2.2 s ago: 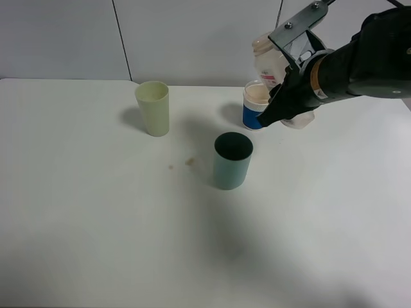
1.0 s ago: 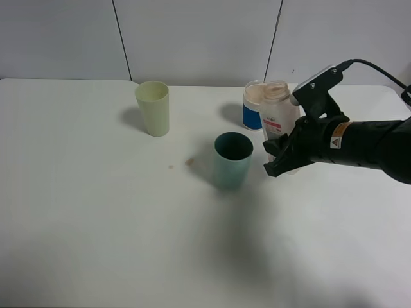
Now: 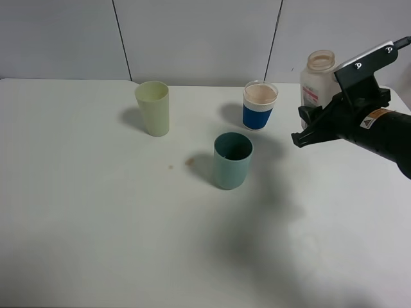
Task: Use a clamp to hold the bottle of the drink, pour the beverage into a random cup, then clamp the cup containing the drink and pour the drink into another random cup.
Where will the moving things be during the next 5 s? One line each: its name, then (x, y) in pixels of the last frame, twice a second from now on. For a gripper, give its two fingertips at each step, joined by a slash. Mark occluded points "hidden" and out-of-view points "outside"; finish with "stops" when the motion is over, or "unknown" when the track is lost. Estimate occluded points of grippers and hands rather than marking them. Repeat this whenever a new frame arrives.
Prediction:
clear plastic drink bottle: (319, 96) (315, 113) (311, 127) (305, 129) (302, 130) stops
right gripper: (299, 109)/(335, 105) (295, 123)/(331, 121) (291, 134)/(326, 134) (287, 134)/(322, 135) (284, 135)/(318, 135) (282, 134)/(316, 135) (280, 134)/(315, 135) (276, 138)/(319, 137) (272, 141)/(323, 138) (272, 136)/(323, 134) (276, 137)/(326, 135)

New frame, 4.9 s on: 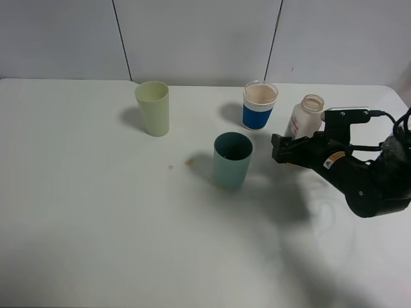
right gripper: (273, 135)/(323, 133) (284, 140)/(334, 139) (291, 141)/(342, 140) (308, 130)/(361, 131) (320, 104)/(377, 108) (329, 68)/(394, 64) (345, 62)/(407, 51) (361, 76)/(410, 69) outside outside outside

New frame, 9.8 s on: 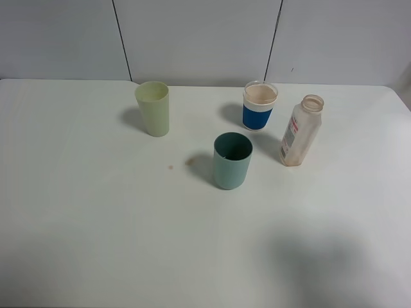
left gripper: outside outside (17, 60)/(0, 42) (78, 82)/(28, 64) (135, 126)/(90, 106) (172, 156)/(129, 125) (196, 168)/(153, 133) (209, 185)/(169, 148) (215, 202)/(179, 162) (224, 195)/(188, 158) (233, 184)/(196, 150)

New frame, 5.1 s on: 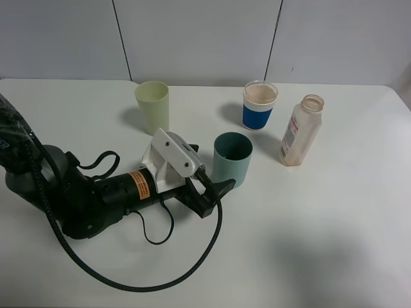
teal cup: (232, 160) (232, 160) (232, 160) (232, 160) (236, 161) (240, 161) (226, 157) (185, 145) (145, 133) (106, 116) (68, 103)
left gripper: (235, 182)/(198, 147) (242, 182)/(206, 148) (249, 182)/(213, 147) (259, 176)/(223, 143) (262, 174)/(227, 143) (264, 172)/(230, 145) (249, 166)/(215, 142) (208, 153)/(174, 132) (168, 139)/(134, 121) (131, 121)/(94, 105) (96, 107)/(54, 94)

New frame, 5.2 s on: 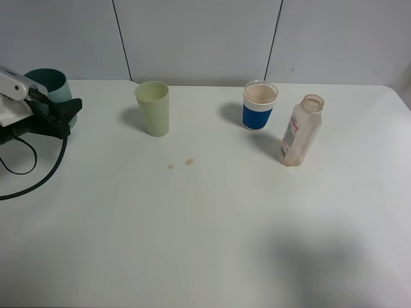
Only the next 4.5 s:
teal cup: (53, 99) (53, 65) (62, 71) (73, 74) (85, 74) (90, 73) (90, 70) (90, 67) (95, 65) (105, 72)
left gripper: (82, 103)/(37, 90) (83, 69)/(37, 58) (90, 75)/(48, 64) (99, 78)/(60, 67) (109, 80)/(74, 66) (114, 81)/(79, 65) (113, 79)/(80, 62) (112, 77)/(80, 58) (116, 77)/(86, 56) (124, 84)/(97, 63)

